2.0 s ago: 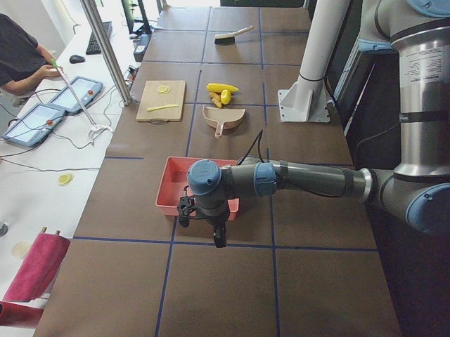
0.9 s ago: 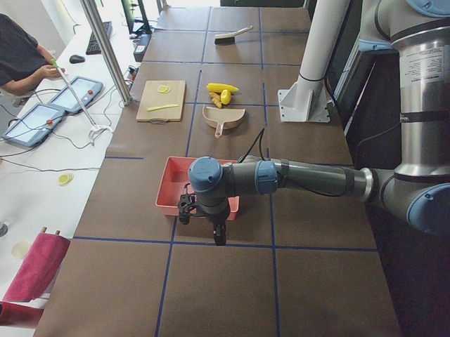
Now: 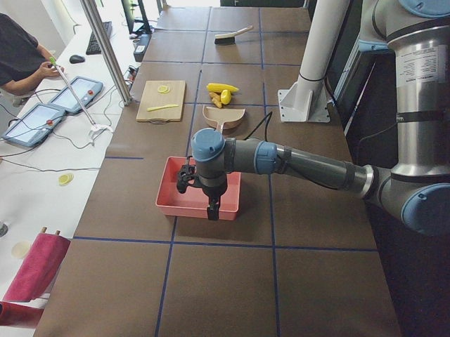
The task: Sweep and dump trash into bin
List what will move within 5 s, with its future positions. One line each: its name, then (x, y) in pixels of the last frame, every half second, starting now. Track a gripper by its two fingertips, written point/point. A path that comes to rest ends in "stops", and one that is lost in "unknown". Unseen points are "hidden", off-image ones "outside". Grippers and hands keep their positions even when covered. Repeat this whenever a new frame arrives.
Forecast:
robot's left gripper: (216, 216)/(220, 193) (214, 178)/(225, 160) (210, 151)/(224, 137) (211, 138)/(226, 126) (213, 133)/(228, 122) (214, 131)/(229, 120) (217, 129)/(232, 118) (223, 121)/(238, 112) (220, 119)/(237, 115) (211, 123)/(229, 122) (211, 127)/(229, 125)
robot's right gripper: (237, 5)/outside (238, 9)/(236, 4) (239, 16)/(237, 10) (241, 23)/(239, 17) (245, 29)/(242, 22) (245, 34)/(243, 28) (245, 34)/(244, 33) (245, 35)/(244, 34) (246, 38)/(246, 36) (248, 39)/(247, 37) (247, 42)/(247, 41)

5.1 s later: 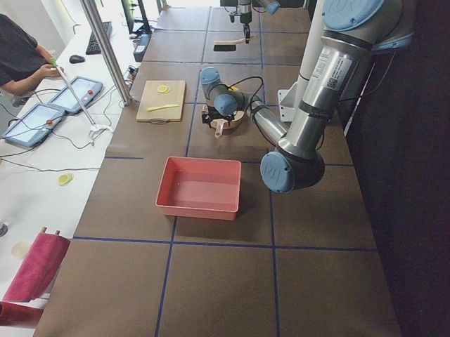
hand brush with black bristles: (231, 45) (232, 50) (233, 55) (233, 60) (233, 65) (233, 70) (233, 72) (232, 75) (232, 77) (232, 79) (231, 83)
robot's right gripper: (247, 43)/(247, 42) (248, 48)/(248, 46) (250, 55)/(250, 53) (249, 64)/(249, 62) (250, 68)/(250, 65) (252, 69)/(251, 67) (252, 70)/(252, 68) (250, 75)/(250, 72) (249, 76)/(249, 74) (248, 79)/(249, 76) (246, 83)/(246, 81)

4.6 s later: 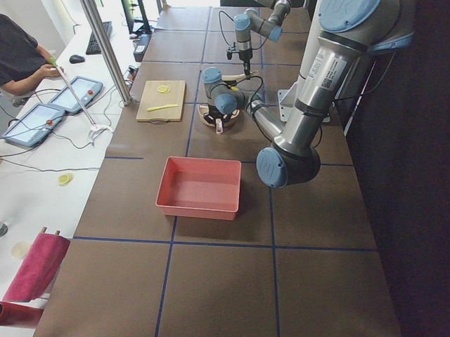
hand brush with black bristles: (232, 79) (231, 83) (230, 86) (229, 88) (227, 86) (227, 84) (229, 82) (231, 80) (229, 85) (227, 91) (225, 95)
yellow toy corn cob: (223, 91) (221, 93) (218, 96) (218, 97) (218, 97) (219, 96) hidden hidden (219, 95) (218, 98) (216, 102)
robot's right gripper: (248, 79)/(248, 77) (246, 84)/(246, 81) (245, 88)/(245, 85) (244, 91)/(245, 89) (243, 93)/(244, 90) (241, 82)/(242, 80) (245, 77)/(246, 74) (246, 80)/(247, 77) (244, 88)/(245, 85) (242, 94)/(243, 91) (239, 98)/(240, 96)

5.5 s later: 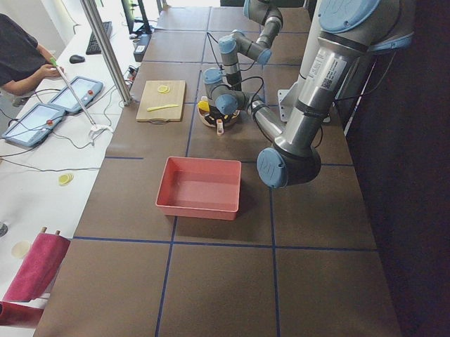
beige dustpan: (219, 117) (219, 117) (219, 117) (219, 117) (219, 117) (219, 118) (220, 116) (219, 114) (215, 111) (200, 121) (186, 132)
hand brush with black bristles: (223, 100) (222, 99) (222, 98) (221, 97) (221, 96) (220, 94) (223, 87) (225, 80) (226, 70) (222, 64) (217, 57)
yellow toy corn cob: (214, 107) (214, 107) (215, 108) (216, 108) (216, 108) (216, 108) (216, 106) (216, 104) (211, 100) (197, 111) (182, 122)
tan toy ginger root: hidden hidden hidden hidden hidden hidden hidden (212, 111) (208, 108) (196, 120) (184, 131)
robot's left gripper: (218, 128)/(224, 128) (218, 128)/(224, 128) (218, 128)/(224, 128) (218, 129)/(224, 128) (218, 129)/(224, 128) (218, 129)/(224, 129) (220, 128)/(226, 128) (220, 126)/(226, 125) (217, 122)/(223, 121) (209, 127)/(215, 125) (197, 144)/(204, 141)
robot's right gripper: (238, 103)/(239, 101) (241, 104)/(242, 102) (241, 102)/(242, 100) (238, 100)/(239, 97) (237, 97)/(238, 95) (236, 94)/(237, 92) (236, 92)/(237, 90) (241, 80)/(242, 78) (241, 70)/(242, 68) (236, 62)/(237, 60) (232, 58)/(233, 55)

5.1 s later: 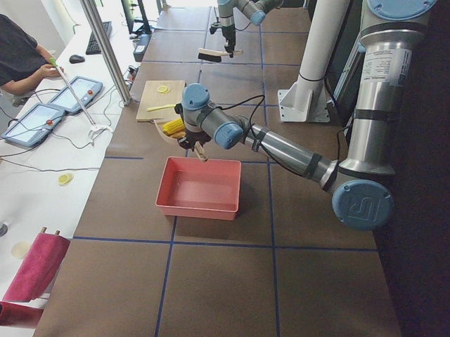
beige dustpan: (182, 134) (178, 156) (178, 176) (183, 190) (189, 196) (189, 193) (184, 173) (191, 137) (202, 128) (215, 121) (224, 117)
hand brush with black bristles: (216, 55) (215, 54) (215, 54) (215, 54) (215, 54) (215, 53) (216, 50) (218, 47) (219, 45) stops
yellow toy corn cob: (179, 125) (174, 147) (175, 166) (184, 179) (193, 181) (193, 173) hidden (193, 173) stops
yellow oval toy potato: hidden hidden hidden hidden (214, 186) (230, 180) stops
tan toy ginger root: (181, 134) (178, 156) (178, 175) (186, 189) (203, 193) (217, 190) stops
robot's left gripper: (194, 149)/(201, 147) (189, 173)/(197, 171) (187, 194)/(196, 192) (188, 210)/(197, 208) (186, 206)/(196, 207) (179, 201)/(189, 202) (175, 180)/(184, 181) (183, 145)/(191, 146) (203, 129)/(210, 129) (215, 127)/(221, 127) (223, 127)/(229, 126)
robot's right gripper: (232, 57)/(233, 55) (231, 57)/(232, 55) (231, 57)/(232, 55) (231, 57)/(232, 55) (231, 57)/(232, 54) (230, 56)/(231, 54) (232, 54)/(233, 51) (234, 49)/(235, 47) (236, 45)/(237, 43) stops

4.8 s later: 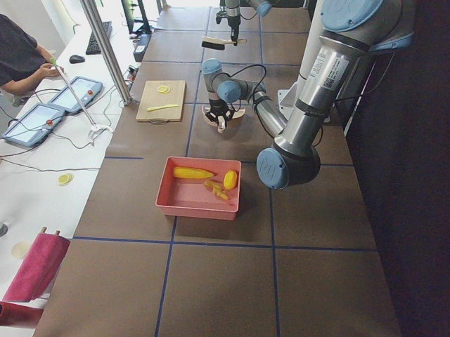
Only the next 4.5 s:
hand brush with black bristles: (219, 43) (223, 41) (226, 39) (229, 37) (231, 37) (232, 38) (233, 38) stops
robot's left gripper: (220, 127)/(227, 126) (225, 127)/(232, 126) (221, 126)/(235, 124) (202, 126)/(220, 124) (180, 138)/(200, 135) (176, 141)/(196, 137) (171, 145)/(192, 140) stops
robot's right gripper: (236, 45)/(237, 43) (236, 45)/(237, 43) (240, 41)/(240, 38) (245, 36)/(245, 34) (247, 36)/(247, 34) (248, 37)/(248, 34) (248, 37)/(248, 35) (248, 38)/(248, 35) (248, 39)/(248, 34) (245, 36)/(246, 29)

